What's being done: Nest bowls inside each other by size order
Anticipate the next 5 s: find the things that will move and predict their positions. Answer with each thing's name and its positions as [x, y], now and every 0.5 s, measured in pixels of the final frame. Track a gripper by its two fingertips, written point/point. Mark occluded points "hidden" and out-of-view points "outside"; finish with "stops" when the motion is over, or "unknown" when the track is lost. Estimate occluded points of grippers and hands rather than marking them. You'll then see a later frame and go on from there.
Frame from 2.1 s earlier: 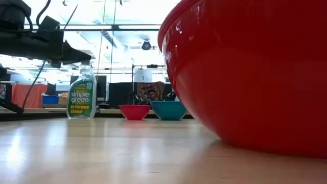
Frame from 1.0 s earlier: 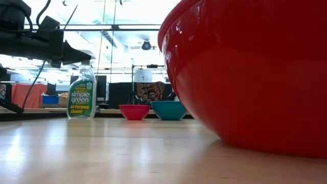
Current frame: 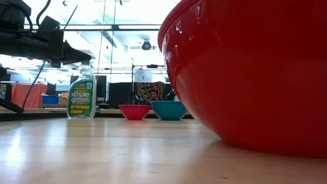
robot's left gripper: [91, 57]/[91, 57] [90, 43]/[90, 43] [81, 18]/[81, 18] [79, 15]/[79, 15] [96, 12]/[96, 12] [106, 24]/[110, 11] [113, 34]/[118, 19] [116, 30]/[119, 15] [116, 30]/[119, 16] [117, 26]/[120, 11] [118, 24]/[120, 7]
robot's right gripper: [246, 71]/[247, 76] [246, 71]/[247, 76] [243, 49]/[243, 56] [251, 14]/[248, 24] [234, 22]/[235, 30] [240, 36]/[243, 41] [271, 72]/[274, 73] [275, 88]/[278, 90] [280, 100]/[281, 101] [282, 98]/[282, 98] [290, 85]/[290, 85]

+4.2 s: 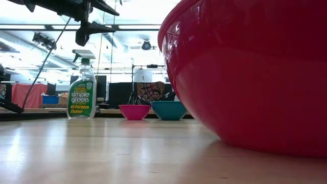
robot's left gripper: [116, 30]/[119, 16] [117, 26]/[120, 10] [120, 23]/[122, 7] [124, 30]/[128, 15] [125, 25]/[129, 10] [125, 25]/[129, 10] [126, 23]/[129, 7] [127, 20]/[129, 3] [128, 17]/[128, 0] stops
robot's right gripper: [281, 101]/[282, 102] [283, 93]/[284, 93] [287, 80]/[287, 80] [273, 63]/[273, 64] [247, 37]/[247, 38] [239, 24]/[239, 25] [258, 46]/[258, 47] [260, 57]/[259, 62] [267, 44]/[266, 53] [260, 32]/[261, 43] [238, 34]/[240, 42]

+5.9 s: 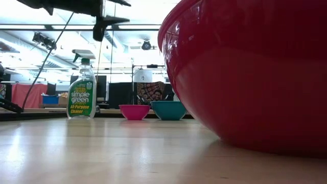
robot's left gripper: [129, 18]/[131, 5] [122, 30]/[126, 19] [131, 37]/[136, 28] [138, 42]/[143, 32] [139, 41]/[144, 31] [140, 40]/[144, 29] [137, 47]/[142, 37] [136, 43]/[141, 33] [132, 33]/[136, 23] [131, 35]/[134, 25] [131, 32]/[134, 21]
robot's right gripper: [222, 59]/[230, 64] [227, 72]/[235, 77] [228, 79]/[234, 84] [235, 90]/[242, 93] [240, 105]/[246, 106] [244, 111]/[246, 111] [249, 97]/[249, 97] [237, 74]/[237, 74] [232, 54]/[232, 55] [233, 28]/[233, 29] [258, 5]/[258, 6]

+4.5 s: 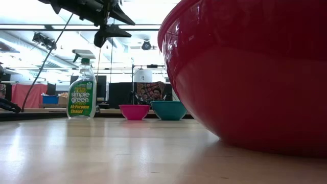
robot's left gripper: [131, 35]/[134, 25] [131, 32]/[134, 21] [131, 31]/[134, 20] stops
robot's right gripper: [233, 28]/[233, 29] [258, 5]/[258, 6] [268, 51]/[268, 52] [273, 52]/[276, 60] [276, 42]/[281, 54] [282, 31]/[291, 52] [273, 15]/[280, 41] [267, 33]/[269, 48] [270, 54]/[265, 64] [263, 47]/[262, 57] [273, 61]/[267, 69]

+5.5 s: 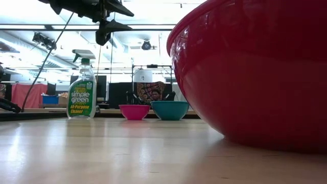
teal bowl: [170, 110] [170, 110] [170, 110] [170, 110] [170, 110] [170, 110] [170, 108] [175, 95] [190, 33] hidden hidden
robot's left gripper: [132, 29]/[133, 16] [133, 24]/[135, 11] [133, 28]/[136, 16] [127, 48]/[132, 39] [128, 48]/[133, 38] [129, 48]/[133, 37] [129, 47]/[134, 37] [131, 44]/[135, 32] [132, 39]/[135, 28] stops
robot's right gripper: [253, 42]/[253, 50] [200, 47]/[205, 55] [183, 68]/[190, 75] [182, 80]/[192, 85] [182, 96]/[194, 104] [180, 105]/[187, 110] [186, 111]/[187, 111] [190, 94]/[191, 94] [201, 56]/[201, 56] [242, 39]/[241, 40] [263, 46]/[262, 46]

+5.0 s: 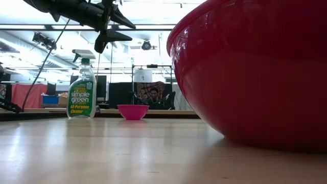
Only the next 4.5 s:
robot's left gripper: [132, 38]/[136, 28] [133, 37]/[136, 25] [133, 35]/[136, 24] [133, 34]/[136, 22] [128, 32]/[130, 20] [128, 33]/[130, 21] stops
robot's right gripper: [263, 46]/[262, 46] [267, 71]/[267, 71] [259, 67]/[258, 72] [249, 43]/[252, 52] [250, 41]/[250, 49] [268, 59]/[266, 64] [272, 74]/[269, 74] [252, 47]/[251, 52] [258, 69]/[256, 71] [255, 71]/[253, 73]

